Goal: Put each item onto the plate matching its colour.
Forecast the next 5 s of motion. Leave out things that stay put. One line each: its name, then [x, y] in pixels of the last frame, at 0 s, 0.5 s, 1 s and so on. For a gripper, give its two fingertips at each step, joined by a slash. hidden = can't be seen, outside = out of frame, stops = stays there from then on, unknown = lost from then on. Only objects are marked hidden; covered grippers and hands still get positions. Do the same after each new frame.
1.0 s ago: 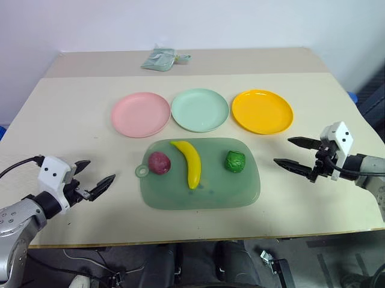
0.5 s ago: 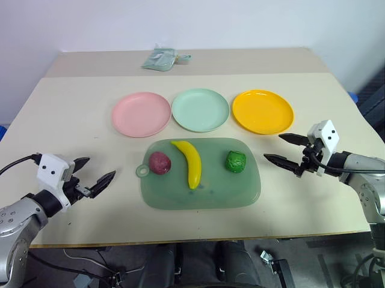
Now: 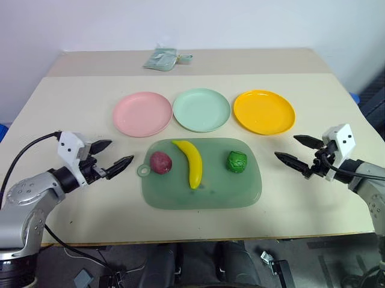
dark red round fruit: [159, 163] [162, 162] [162, 156] [138, 108] [132, 114] [125, 116] [123, 115] stops
yellow banana: [191, 161] [194, 161] [194, 161] [196, 161] [194, 161] [192, 161] [194, 160] [197, 158] [194, 159] [194, 158] [206, 103]
left gripper: [112, 141]/[134, 155] [153, 144]/[167, 167] [156, 145]/[170, 163] [136, 102]/[147, 110] [125, 107]/[143, 107] [137, 145]/[154, 166] [141, 147]/[158, 169] [144, 148]/[161, 170] [134, 155]/[151, 176] [141, 161]/[158, 184] [146, 155]/[164, 177]
right gripper: [293, 136]/[274, 152] [265, 149]/[254, 175] [246, 156]/[235, 185] [230, 142]/[218, 170] [227, 137]/[212, 161] [196, 134]/[180, 152] [193, 122]/[183, 134] [207, 86]/[199, 103] [191, 140]/[174, 158] [192, 149]/[186, 157] [206, 95]/[200, 104]

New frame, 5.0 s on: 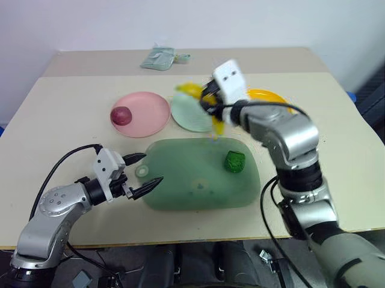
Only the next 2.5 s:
dark red round fruit: [121, 116] [113, 118] [123, 115] [124, 115] [121, 115] [120, 116]
yellow banana: [206, 103] [265, 112] [271, 116] [272, 117] [270, 116] [268, 115]
green toy cabbage: [235, 161] [229, 160] [237, 162] [231, 142] [212, 114] [190, 119]
left gripper: [146, 155]/[164, 177] [172, 154]/[188, 179] [171, 156]/[187, 180] [165, 151]/[182, 175] [145, 144]/[166, 164] [119, 142]/[144, 155]
right gripper: [206, 95]/[200, 104] [260, 96]/[250, 108] [248, 110]/[233, 132] [232, 129]/[223, 150] [219, 100]/[204, 116] [206, 94]/[189, 112]

